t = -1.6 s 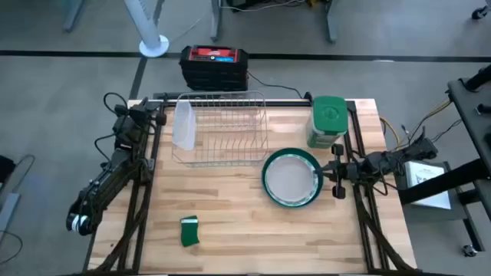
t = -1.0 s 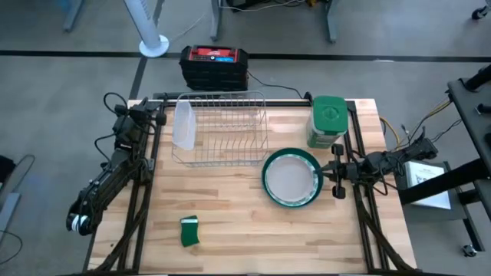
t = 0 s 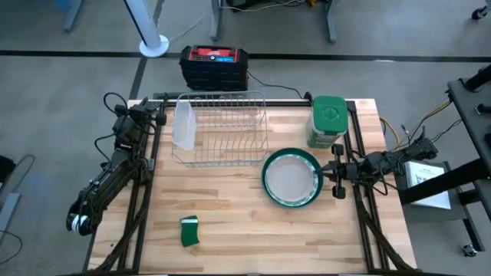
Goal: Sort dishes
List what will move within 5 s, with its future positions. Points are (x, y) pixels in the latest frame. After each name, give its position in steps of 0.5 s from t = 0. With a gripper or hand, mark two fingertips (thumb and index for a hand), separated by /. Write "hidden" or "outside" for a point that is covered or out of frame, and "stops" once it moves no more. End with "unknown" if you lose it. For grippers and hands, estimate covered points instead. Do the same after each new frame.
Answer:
robot's left gripper: (147, 97)/(147, 97) (147, 97)/(147, 97) (147, 97)/(147, 97) (147, 97)/(147, 97) (157, 96)/(157, 96) (168, 112)/(168, 112) (195, 112)/(195, 112) (208, 122)/(208, 122) (213, 124)/(213, 124) (210, 131)/(210, 131) (206, 138)/(206, 138)
robot's right gripper: (314, 173)/(314, 172) (314, 173)/(314, 172) (314, 173)/(314, 172) (314, 173)/(314, 172) (314, 172)/(314, 172) (317, 155)/(317, 155) (318, 154)/(318, 153) (319, 151)/(319, 150) (312, 147)/(312, 146) (302, 157)/(303, 156) (296, 163)/(297, 161)

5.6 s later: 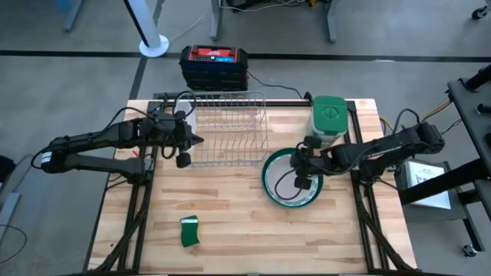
small grey plate: (290, 179) (290, 179) (290, 179) (290, 179) (290, 178) (288, 178) (287, 177) (289, 171) (285, 148) (267, 110) (246, 106)
robot's left gripper: (203, 141)/(203, 141) (203, 140)/(203, 140) (203, 140)/(203, 140) (203, 140)/(203, 140) (203, 140)/(203, 140) (203, 140)/(203, 140) (204, 139)/(204, 139) (205, 138)/(205, 138) (203, 126)/(203, 126) (176, 95)/(176, 95) (165, 92)/(165, 92)
robot's right gripper: (292, 165)/(294, 157) (291, 169)/(293, 162) (294, 169)/(295, 162) (294, 165)/(296, 158) (292, 161)/(294, 155) (292, 159)/(293, 156) (291, 157)/(291, 157) (292, 152)/(292, 152) (298, 123)/(298, 123) (274, 93)/(274, 93) (241, 87)/(241, 87)

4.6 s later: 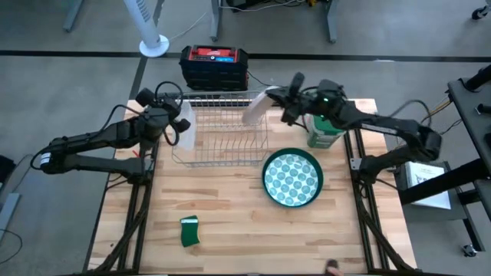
small grey plate: (260, 106) (241, 106) (222, 106) (212, 111) (210, 120) (201, 123) stops
hand: (328, 268)/(328, 274) (290, 262)/(288, 270) (251, 255)/(248, 266) (227, 253)/(223, 265) (218, 255)/(214, 267) (206, 251)/(203, 263) stops
robot's left gripper: (174, 95)/(174, 95) (158, 90)/(158, 90) (146, 89)/(146, 89) (146, 90)/(146, 90) (145, 90)/(145, 90) (142, 90)/(142, 90) (136, 89)/(136, 89) stops
robot's right gripper: (265, 92)/(265, 92) (233, 89)/(233, 89) (219, 96)/(219, 96) (212, 109)/(212, 109) (208, 113)/(208, 113) (198, 113)/(198, 113) stops

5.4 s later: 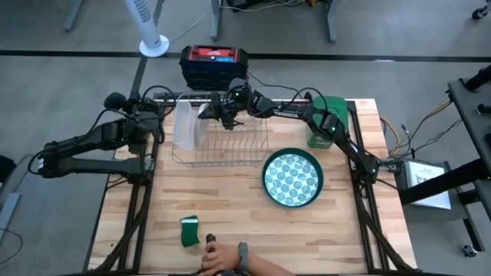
hand: (206, 247)/(203, 259) (206, 246)/(203, 259) (206, 246)/(203, 258) (206, 245)/(202, 258) (209, 243)/(204, 258) (225, 242)/(215, 257) (248, 242)/(230, 255) outside outside outside outside
robot's left gripper: (136, 89)/(136, 89) (136, 89)/(136, 89) (136, 89)/(136, 89) (136, 89)/(136, 89) (136, 89)/(136, 89) (136, 89)/(136, 89) (150, 92)/(150, 92) (198, 125)/(198, 125) (226, 137)/(226, 137) (245, 155)/(245, 155) (255, 177)/(255, 177)
robot's right gripper: (198, 118)/(198, 118) (199, 119)/(199, 119) (199, 119)/(199, 119) (200, 120)/(198, 117) (200, 120)/(197, 116) (201, 117)/(198, 112) (212, 92)/(210, 83) (262, 97)/(263, 90) (292, 125)/(294, 121) (306, 152)/(309, 148) (309, 165)/(312, 162)

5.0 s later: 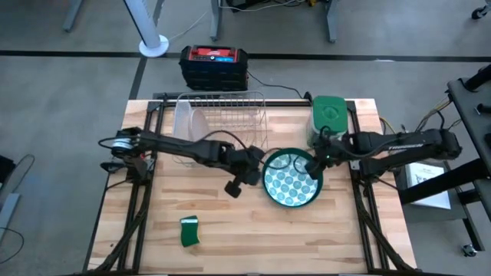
translucent plastic container: (184, 125) (184, 125) (184, 125) (184, 125) (184, 125) (184, 126) (182, 130) (181, 132) stops
robot's left gripper: (255, 177)/(255, 177) (261, 181)/(261, 181) (262, 183)/(262, 183) (264, 184)/(264, 184) (265, 185)/(265, 185) (266, 182)/(266, 182) (267, 182)/(267, 182) (267, 180)/(267, 180) (270, 180)/(270, 180) (258, 189)/(258, 189) (211, 184)/(211, 184)
robot's right gripper: (309, 165)/(312, 162) (312, 171)/(319, 165) (309, 173)/(316, 168) (307, 174)/(312, 170) (308, 170)/(310, 168) (308, 168)/(308, 168) (313, 173)/(317, 170) (310, 175)/(317, 170) (310, 175)/(318, 170) (310, 176)/(317, 170) (310, 173)/(317, 166)

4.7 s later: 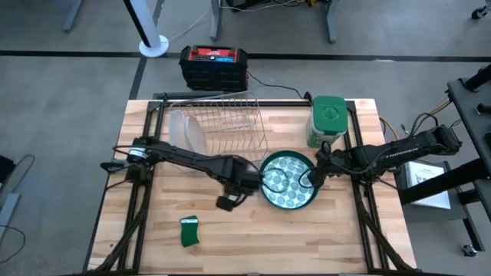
robot's left gripper: (239, 188)/(239, 188) (206, 177)/(206, 177) (189, 170)/(189, 170) (200, 175)/(200, 175) (251, 182)/(251, 182) (264, 188)/(264, 188) (263, 187)/(263, 187) (265, 187)/(265, 187) (267, 187)/(267, 187) stops
robot's right gripper: (310, 174)/(317, 167) (310, 172)/(316, 166) (307, 172)/(313, 166) (307, 176)/(313, 170) (310, 176)/(317, 170) (310, 176)/(316, 170) (305, 177)/(312, 171) (304, 177)/(310, 171) (300, 178)/(306, 173) (302, 172)/(303, 171) (303, 169)/(303, 169)

